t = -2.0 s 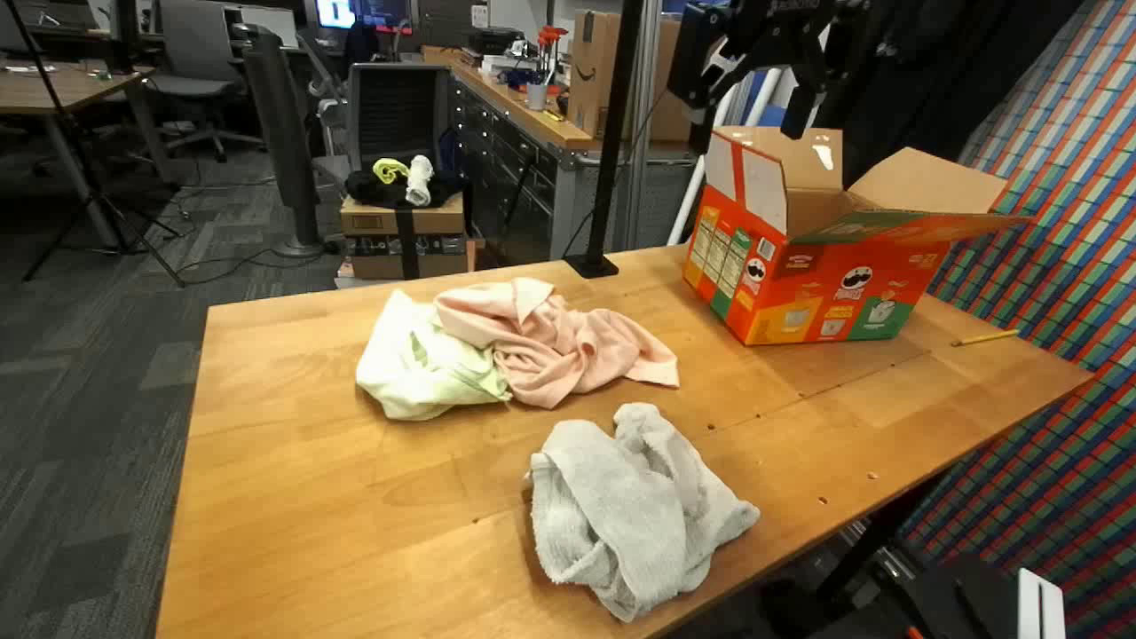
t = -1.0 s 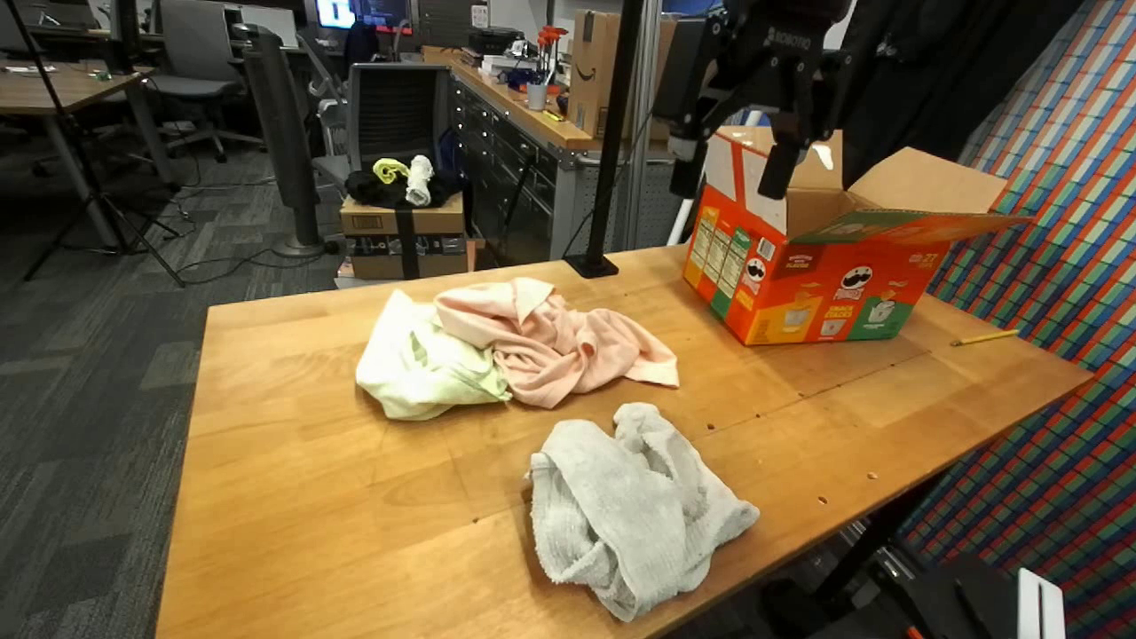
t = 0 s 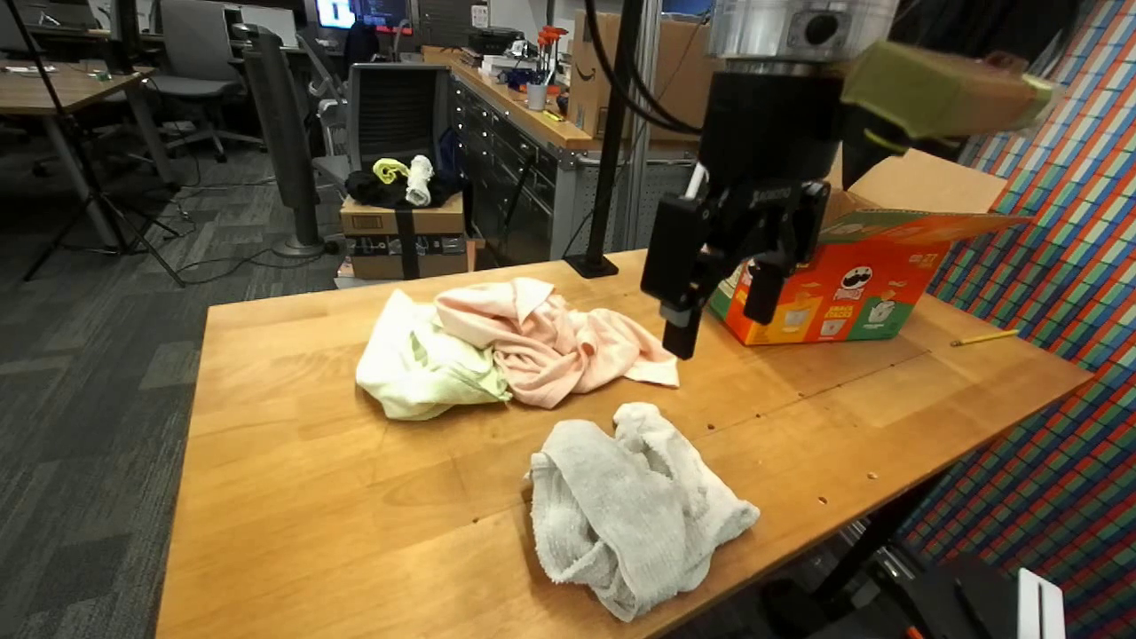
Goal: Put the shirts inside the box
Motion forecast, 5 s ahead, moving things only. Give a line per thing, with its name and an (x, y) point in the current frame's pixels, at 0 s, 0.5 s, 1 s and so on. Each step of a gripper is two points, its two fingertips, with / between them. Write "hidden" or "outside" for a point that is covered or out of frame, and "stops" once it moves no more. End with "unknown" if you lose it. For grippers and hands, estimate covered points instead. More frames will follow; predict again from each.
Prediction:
gray cloth: (634, 511) (634, 511) (634, 511) (634, 512) (637, 516) (645, 508) (632, 419) (621, 279) (628, 131) (720, 98) (811, 64)
gripper: (755, 318)/(682, 350) (727, 404)/(658, 456) (675, 425)/(604, 464) (656, 442)/(593, 479) (648, 485)/(605, 519) (641, 489)/(631, 500) (641, 397)/(638, 401) (626, 227)/(622, 229) (655, 85)/(650, 86) outside outside

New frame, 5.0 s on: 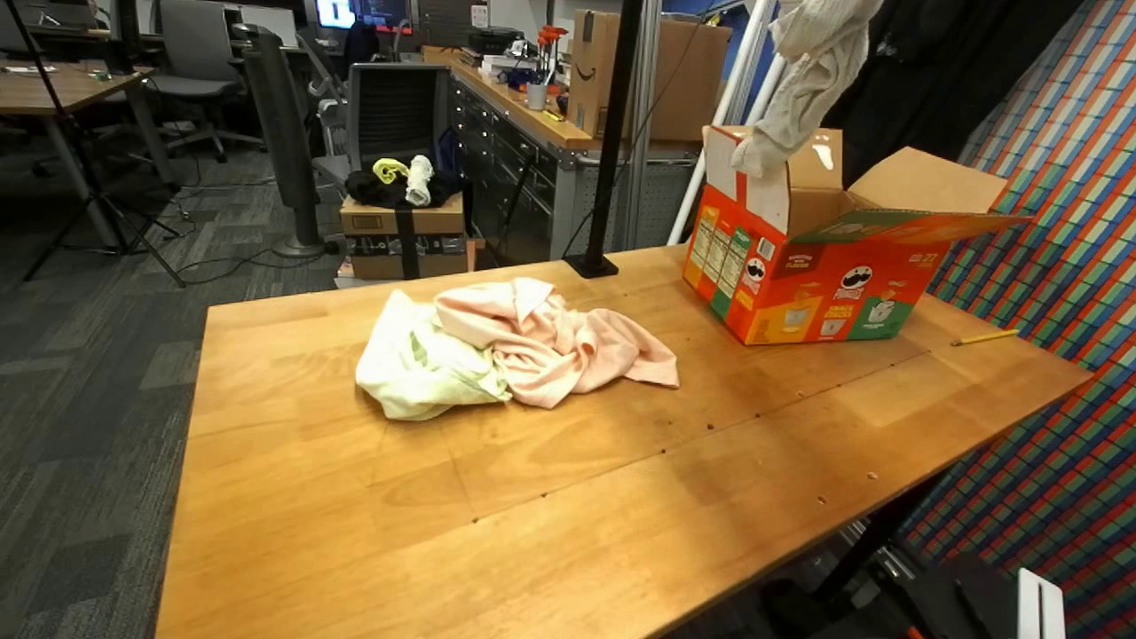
gray cloth: (811, 64) (848, 65) (813, 154) (785, 196) (795, 142) (815, 103) (815, 165) hidden hidden hidden hidden
gripper: outside (892, 1)/(887, 1) (846, 118)/(841, 118) (819, 177)/(814, 177) (827, 104)/(822, 104) (843, 63)/(838, 64) (837, 134)/(832, 134) (837, 147)/(829, 148) (837, 147)/(829, 148) (838, 151)/(809, 155) (793, 94)/(735, 106)

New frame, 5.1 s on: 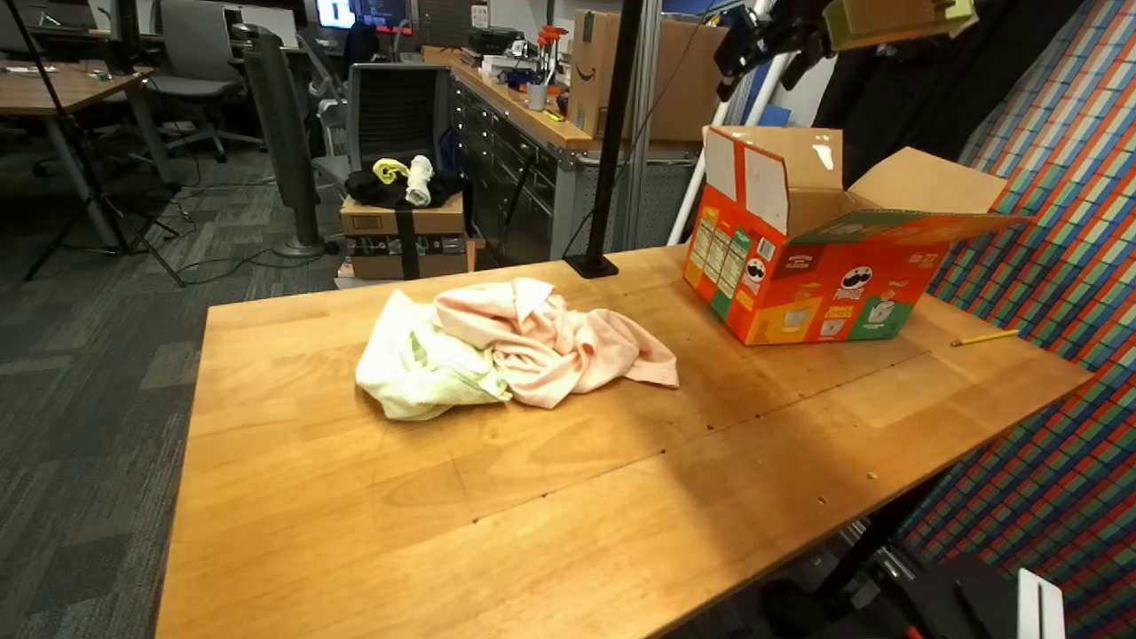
gripper: (783, 83)/(725, 96) (727, 80)/(671, 93) (676, 157)/(629, 177) (638, 222)/(600, 250) (601, 289)/(570, 324) (582, 311)/(554, 350) (547, 327)/(520, 366) (547, 329)/(523, 369) (555, 336)/(544, 356) (572, 336)/(571, 336) (584, 324)/(584, 324)

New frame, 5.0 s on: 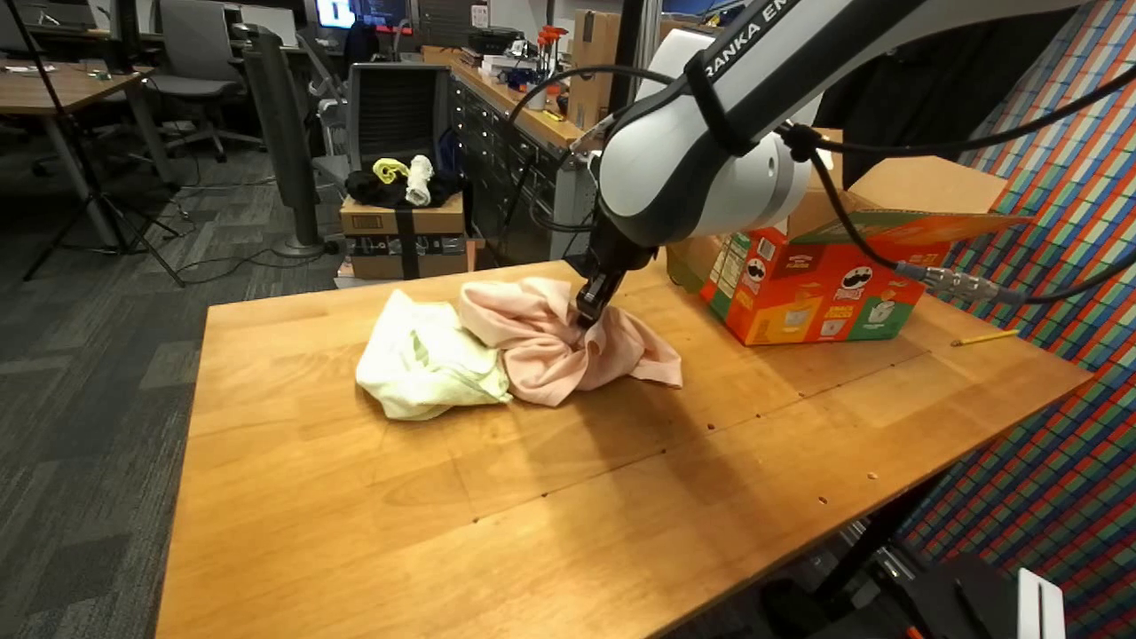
pink cloth: (564, 339) (561, 329) (563, 302) (565, 278) (566, 254) (555, 196) (537, 126) (560, 116) (604, 103) (642, 92) (655, 95)
gripper: (584, 324)/(584, 324) (579, 261)/(578, 262) (577, 174)/(577, 175) (592, 132)/(591, 133) (579, 44)/(578, 45) outside outside outside outside outside outside

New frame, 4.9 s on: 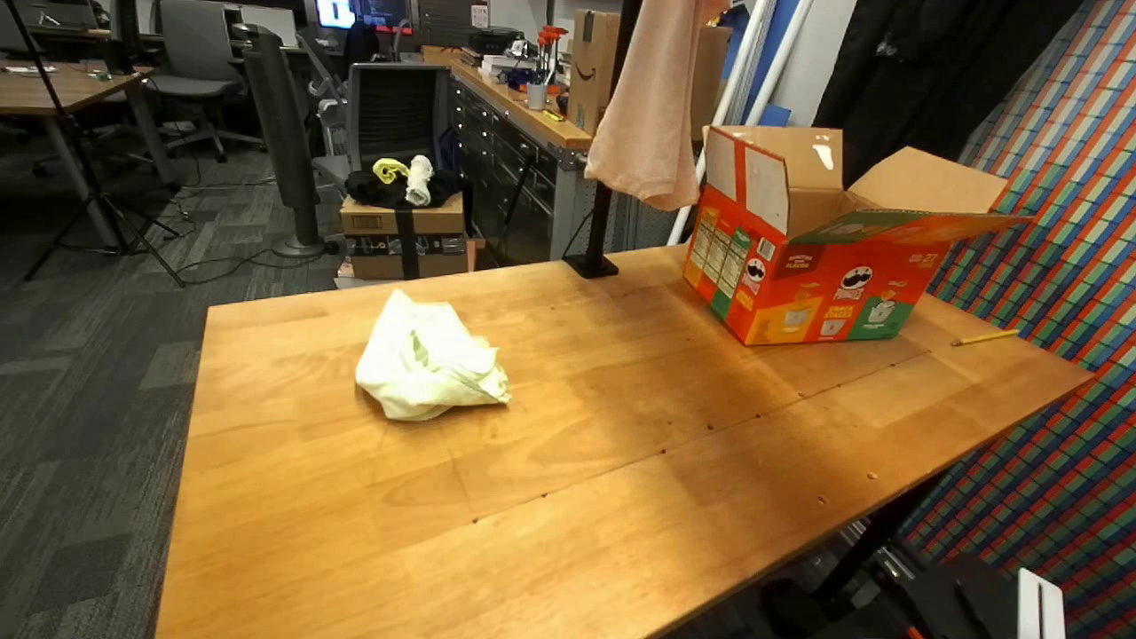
pink cloth: (651, 96) (687, 85) (742, 67) (804, 63) (896, 93) (863, 105) (817, 113) (818, 153) (818, 192) hidden hidden
gripper: outside outside outside outside outside outside outside (846, 64)/(845, 64) (843, 144)/(835, 143) (849, 146)/(829, 145) (853, 129)/(797, 128)

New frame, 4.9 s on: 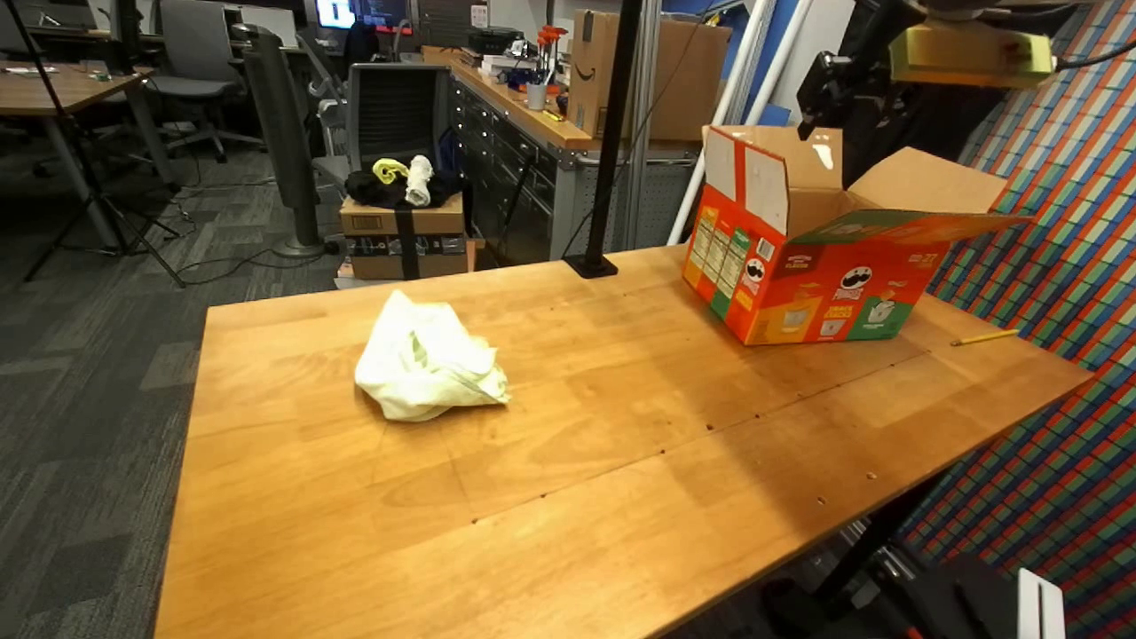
gripper: (855, 136)/(804, 135) (817, 82)/(754, 85) (766, 98)/(707, 109) (687, 134)/(635, 158) (622, 173)/(573, 205) (561, 227)/(517, 269) (495, 258)/(447, 304) (441, 296)/(391, 343) (455, 332)/(416, 375) (468, 355)/(439, 389) (461, 367)/(452, 378)

